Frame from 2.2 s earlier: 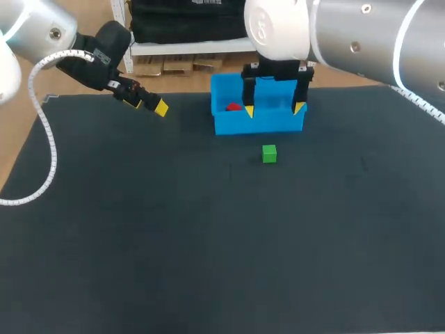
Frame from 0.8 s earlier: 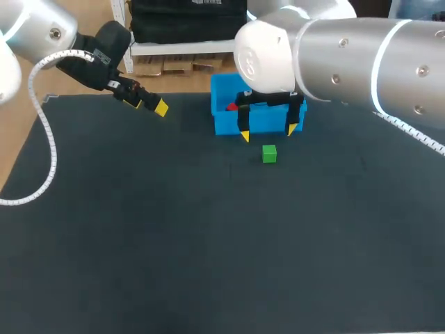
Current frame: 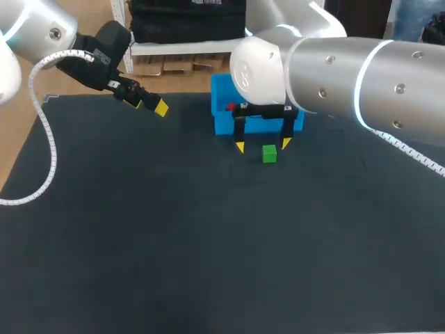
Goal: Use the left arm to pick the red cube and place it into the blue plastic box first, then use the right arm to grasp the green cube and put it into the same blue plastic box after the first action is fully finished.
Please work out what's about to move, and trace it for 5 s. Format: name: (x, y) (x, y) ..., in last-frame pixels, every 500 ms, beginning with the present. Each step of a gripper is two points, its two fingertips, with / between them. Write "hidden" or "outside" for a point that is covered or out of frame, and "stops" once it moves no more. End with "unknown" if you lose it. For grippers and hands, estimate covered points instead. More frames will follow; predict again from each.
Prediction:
green cube: (269, 154) (269, 154) (269, 154) (269, 154) (269, 154) (269, 154) (269, 154) (271, 149) (273, 143) (276, 135) (281, 124)
robot's right gripper: (245, 151)/(281, 148) (249, 152)/(285, 149) (252, 157)/(288, 154) (251, 161)/(286, 157) (250, 161)/(286, 158) (252, 163)/(287, 160) (257, 162)/(282, 160) (264, 162)/(276, 161) (267, 153)/(280, 152) (268, 143)/(281, 143) (274, 132)/(287, 131)

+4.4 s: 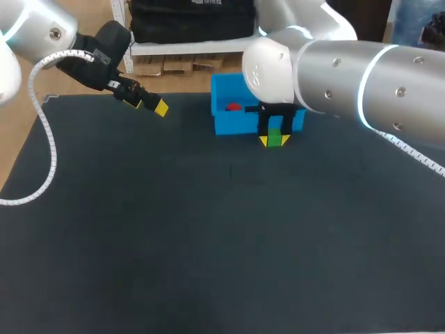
green cube: (275, 138) (280, 126) (285, 115) (288, 103) (289, 89) (287, 76) (284, 66) (281, 63) (278, 60) stops
robot's right gripper: (267, 145)/(280, 144) (273, 135)/(286, 134) (279, 124)/(292, 123) (281, 113)/(295, 111) (281, 98)/(295, 96) (279, 83)/(293, 81) (276, 71)/(289, 68) (273, 66)/(286, 62) (269, 65)/(282, 63) (267, 67)/(279, 65) (267, 68)/(279, 67)

